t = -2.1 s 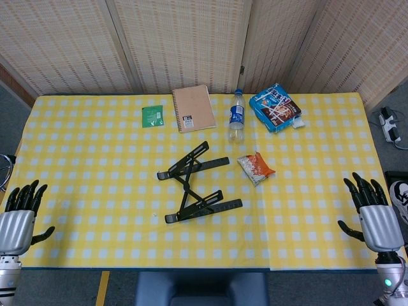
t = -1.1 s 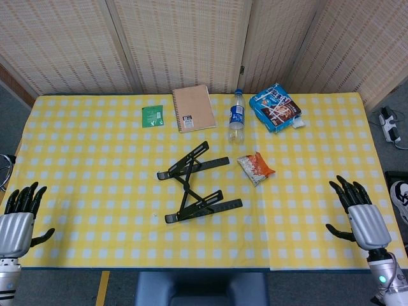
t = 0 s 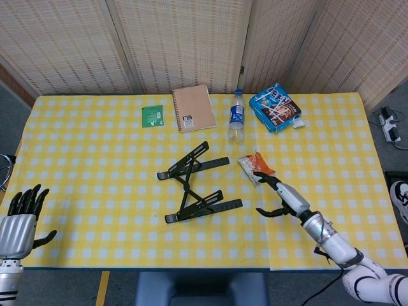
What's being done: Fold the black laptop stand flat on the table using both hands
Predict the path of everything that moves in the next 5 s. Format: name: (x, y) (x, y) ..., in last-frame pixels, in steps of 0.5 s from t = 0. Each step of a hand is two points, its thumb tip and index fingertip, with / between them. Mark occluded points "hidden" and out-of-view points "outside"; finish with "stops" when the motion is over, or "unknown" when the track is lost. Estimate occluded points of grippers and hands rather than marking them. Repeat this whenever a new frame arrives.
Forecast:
black folding laptop stand: (196, 185) (196, 185) (196, 185) (194, 190) (189, 204) (182, 217) (181, 219) stops
left robot hand: (56, 231)/(48, 189) (54, 233)/(45, 191) (55, 234)/(47, 192) (56, 235)/(48, 193) (61, 234)/(53, 191) (72, 229)/(68, 186) (83, 225)/(82, 182) (85, 228)/(84, 185) (92, 227)/(92, 185) (95, 227)/(96, 185) (95, 228)/(96, 186)
right robot hand: (256, 208)/(254, 173) (226, 182)/(226, 155) (207, 156)/(207, 141) (187, 161)/(187, 145) (174, 179)/(168, 164) (161, 199)/(150, 182) (149, 210)/(137, 191) (146, 221)/(132, 200) (172, 224)/(158, 198) (190, 234)/(182, 211) (196, 245)/(196, 232)

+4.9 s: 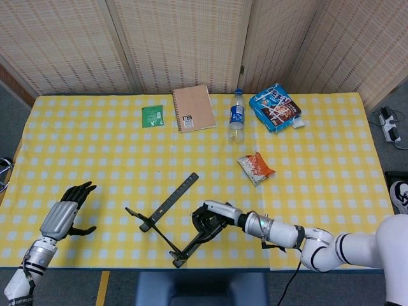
left robot hand: (96, 228)/(96, 185) (94, 229)/(94, 187) (95, 230)/(96, 188) (96, 231)/(96, 189) (95, 232)/(95, 190) (96, 233)/(96, 191) (103, 230)/(106, 189) (127, 224)/(136, 194) (139, 227)/(147, 207) (143, 226)/(150, 212) (144, 225)/(147, 215)
right robot hand: (196, 242)/(196, 228) (196, 261)/(194, 246) (196, 275)/(190, 256) (199, 271)/(195, 255) (191, 274)/(186, 256) (190, 281)/(185, 263) (199, 264)/(196, 247) (215, 243)/(204, 221) (228, 228)/(215, 194) (231, 226)/(218, 192) (232, 227)/(219, 193)

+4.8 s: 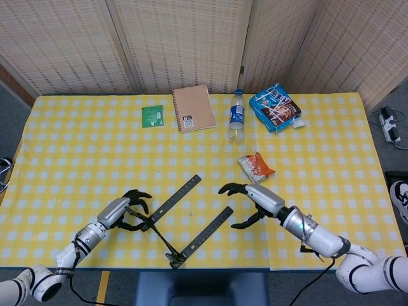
black folding laptop stand: (180, 222) (180, 222) (182, 222) (181, 221) (181, 221) (185, 220) (187, 219) (187, 219) (187, 219) (183, 217) (179, 210)
left robot hand: (143, 225)/(148, 214) (144, 225)/(147, 216) (145, 224)/(151, 214) (146, 224)/(149, 215) (146, 224)/(150, 214) (152, 215)/(158, 191) (149, 204)/(155, 173) (133, 204)/(141, 174) (128, 208)/(135, 177) (130, 212)/(138, 181) (129, 210)/(138, 180)
right robot hand: (231, 226)/(219, 193) (233, 227)/(221, 194) (234, 227)/(221, 193) (234, 227)/(222, 194) (234, 227)/(222, 194) (236, 225)/(223, 191) (242, 227)/(225, 194) (241, 224)/(227, 201) (234, 219)/(221, 200) (226, 210)/(212, 190) (220, 194)/(206, 174)

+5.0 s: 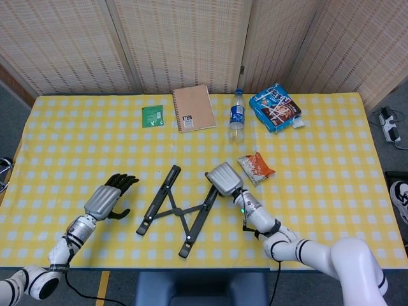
black folding laptop stand: (179, 210) (179, 210) (186, 212) (195, 214) (198, 214) (198, 214) (197, 214) stops
left robot hand: (129, 210)/(138, 180) (137, 209)/(150, 177) (151, 215)/(166, 183) (158, 212)/(176, 181) (161, 204)/(181, 175) (167, 200)/(187, 171) (170, 198)/(190, 169) (172, 198)/(191, 169) (177, 202)/(196, 173) (179, 206)/(199, 175) (166, 202)/(182, 168)
right robot hand: (220, 194)/(206, 174) (220, 199)/(207, 180) (223, 201)/(211, 180) (228, 206)/(215, 185) (233, 218)/(219, 199) (235, 230)/(220, 214) (227, 230)/(210, 216) (220, 231)/(204, 217) (214, 230)/(197, 217) (209, 229)/(192, 215) (205, 232)/(177, 215)

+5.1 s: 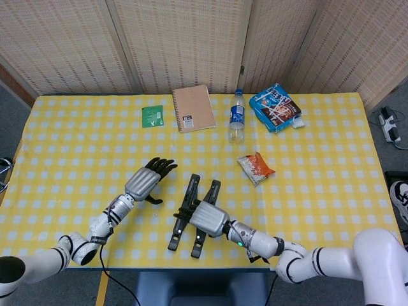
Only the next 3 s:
left robot hand: (162, 201)/(177, 166) (154, 200)/(166, 163) (151, 198)/(162, 161) (149, 198)/(159, 161) (149, 199)/(159, 161) (146, 197)/(156, 159) (131, 192)/(138, 154)
right robot hand: (204, 232)/(174, 215) (200, 233)/(173, 221) (198, 231)/(169, 220) (195, 230)/(170, 221) (198, 229)/(175, 220) (197, 231)/(168, 221) (221, 222)/(191, 199)

